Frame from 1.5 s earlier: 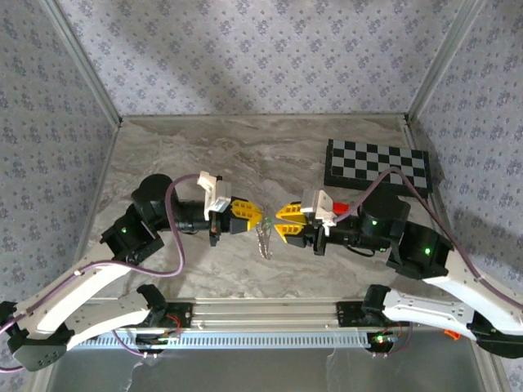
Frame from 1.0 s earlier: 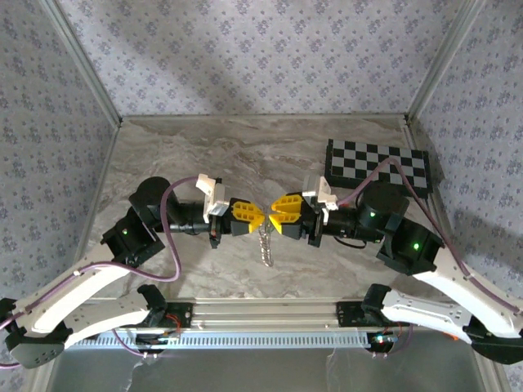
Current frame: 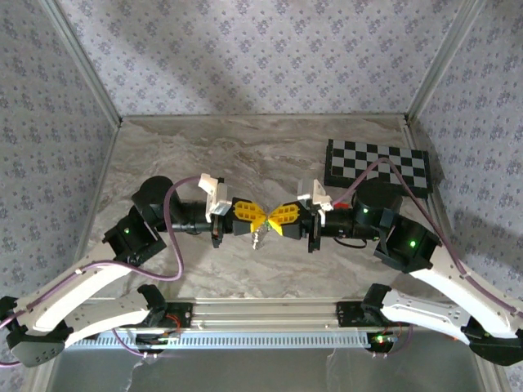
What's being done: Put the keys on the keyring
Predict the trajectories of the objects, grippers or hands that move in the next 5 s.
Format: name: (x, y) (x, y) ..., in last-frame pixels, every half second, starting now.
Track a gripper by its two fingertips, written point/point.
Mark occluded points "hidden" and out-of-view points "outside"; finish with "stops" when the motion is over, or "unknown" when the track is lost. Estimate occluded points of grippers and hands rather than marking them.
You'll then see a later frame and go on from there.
metal keyring holder with rings: (261, 230) (265, 233) (269, 236) (273, 238) (271, 236) (272, 236) (274, 234) (275, 233) (275, 236) (279, 229) (281, 229)
key with green tag: (270, 223) hidden hidden hidden hidden hidden hidden hidden hidden (289, 215) (291, 213)
robot's left gripper: (265, 215)/(265, 215) (266, 216)/(266, 218) (262, 215)/(263, 226) (271, 216)/(272, 228) (275, 222)/(276, 226) (276, 223)/(276, 223) (276, 215)/(276, 215) (275, 215)/(276, 218) (275, 221)/(275, 221) (282, 212)/(282, 212) (285, 211)/(285, 211)
robot's right gripper: (270, 220)/(270, 219) (272, 220)/(272, 220) (280, 224)/(280, 224) (281, 228)/(281, 228) (280, 227)/(280, 227) (279, 228)/(280, 222) (277, 219)/(279, 214) (279, 219)/(279, 219) (279, 223)/(279, 222) (285, 218)/(287, 212) (289, 215)/(290, 212)

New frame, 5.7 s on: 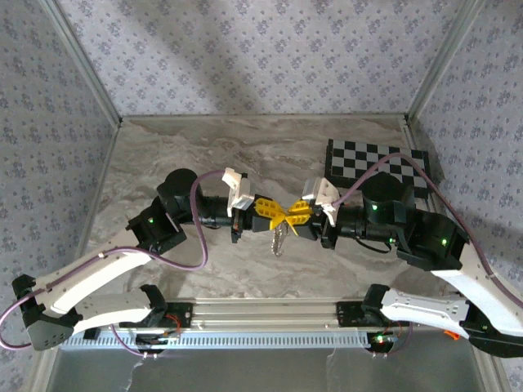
metal keyring holder with rings: (281, 231) (281, 231) (279, 232) (280, 234) (280, 236) (277, 238) (277, 237) (279, 238) (279, 240) stops
robot's left gripper: (285, 214)/(285, 214) (285, 215)/(285, 215) (281, 222)/(281, 223) (280, 221)/(280, 221) (280, 216)/(280, 216) (281, 219)/(281, 219) (281, 220)/(281, 220) (282, 224)/(282, 224) (282, 224)/(282, 224) (283, 226)/(283, 228) (281, 229)/(281, 229)
robot's right gripper: (286, 218)/(288, 212) (287, 216)/(287, 216) (285, 225)/(285, 224) (284, 225)/(285, 222) (286, 222)/(288, 216) (283, 231)/(285, 219) (284, 232)/(287, 220) (284, 229)/(286, 219) (285, 226)/(285, 225) (284, 228)/(284, 227) (284, 230)/(284, 228)

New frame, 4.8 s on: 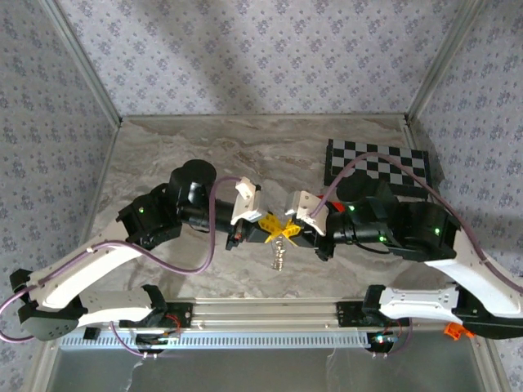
robot's left gripper: (281, 230)/(281, 230) (285, 225)/(285, 225) (288, 226)/(288, 226) (281, 227)/(281, 227) (282, 224)/(282, 224) (284, 221)/(284, 222) (277, 221)/(277, 221) (275, 222)/(275, 222) (276, 219)/(276, 219) (279, 218)/(279, 218) (274, 223)/(274, 224)
robot's right gripper: (284, 231)/(284, 231) (285, 228)/(285, 224) (287, 227)/(288, 227) (284, 229)/(284, 229) (283, 227)/(286, 219) (284, 223)/(284, 223) (280, 223)/(280, 223) (276, 229)/(278, 220) (274, 223)/(274, 220) (278, 221)/(278, 221) (277, 226)/(277, 226)

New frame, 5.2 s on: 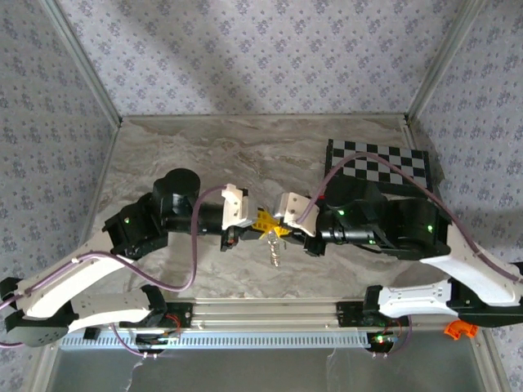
metal keyring holder with rings: (275, 240) (283, 243) (279, 234) (277, 241) (282, 247) (280, 243) (279, 240) (281, 239) (287, 240) (286, 241) (282, 242)
robot's left gripper: (274, 224)/(274, 224) (285, 222)/(285, 222) (279, 220)/(279, 222) (276, 224)/(276, 225) (283, 221)/(283, 221) (288, 217)/(288, 220) (281, 221)/(281, 221) (283, 220)/(283, 220) (288, 220)/(288, 220) stops
robot's right gripper: (277, 227)/(277, 224) (285, 225)/(285, 224) (282, 222)/(282, 222) (279, 227)/(279, 225) (282, 228)/(283, 224) (287, 224)/(287, 224) (286, 224)/(286, 224) (287, 230)/(288, 223) (289, 230)/(290, 223) (292, 230)/(294, 224) (288, 236)/(290, 226)

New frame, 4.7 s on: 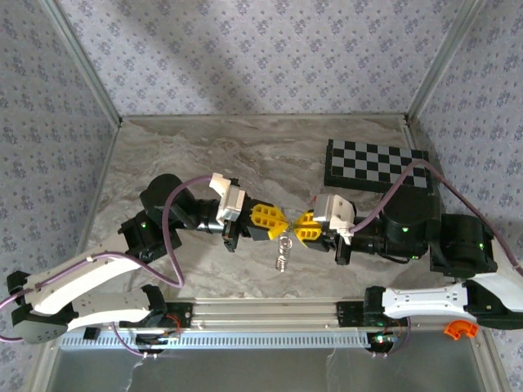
metal keyring holder with rings: (284, 242) (281, 243) (282, 244) (284, 244) (284, 243) (283, 242) (284, 240) (285, 235) (293, 216) (296, 204) (291, 197)
robot's left gripper: (288, 222)/(288, 222) (288, 222)/(288, 222) (289, 224)/(289, 224) (288, 225)/(288, 225) (285, 226)/(285, 226) (282, 227)/(282, 227) (284, 225)/(284, 225) (286, 223)/(286, 223) (280, 223)/(283, 237) (270, 217)/(281, 251) (262, 215)/(277, 245)
robot's right gripper: (292, 230)/(293, 225) (285, 238)/(286, 228) (286, 233)/(286, 232) (289, 232)/(289, 231) (291, 228)/(291, 228) (291, 227)/(291, 226) (292, 222)/(292, 222) (292, 218)/(292, 217) (298, 198)/(298, 198) (302, 184)/(302, 184) (297, 180)/(298, 180)

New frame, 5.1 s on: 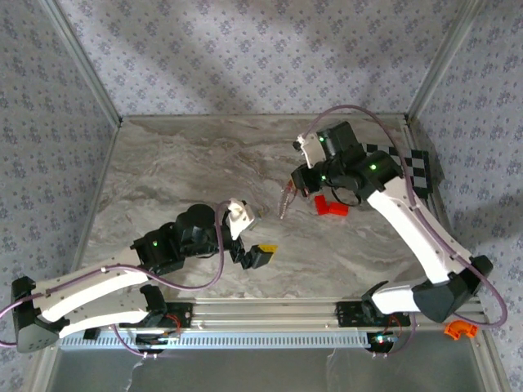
metal keyring holder with rings: (288, 196) (280, 184) (270, 177) (262, 179) (260, 184) (262, 191) (262, 210) (266, 220) (267, 226) stops
key with green tag: hidden (280, 170) (271, 169) (266, 172) (268, 183) (274, 198) (276, 222) (280, 243) (282, 258) (284, 265) (283, 264)
robot's left gripper: (260, 215)/(276, 245) (249, 207)/(270, 230) (227, 199)/(252, 212) (223, 202)/(247, 213) (223, 203)/(247, 213) (224, 201)/(248, 211) (229, 201)/(251, 211) (229, 200)/(251, 211) (227, 201)/(249, 211) stops
robot's right gripper: (294, 178)/(294, 178) (281, 167)/(281, 167) (267, 162)/(267, 162) (262, 163)/(262, 163) (264, 179)/(265, 179) (270, 193)/(270, 193) (272, 217)/(272, 217) (276, 239)/(276, 239) (280, 253)/(280, 253) (282, 261)/(283, 261) (281, 261)/(286, 261)

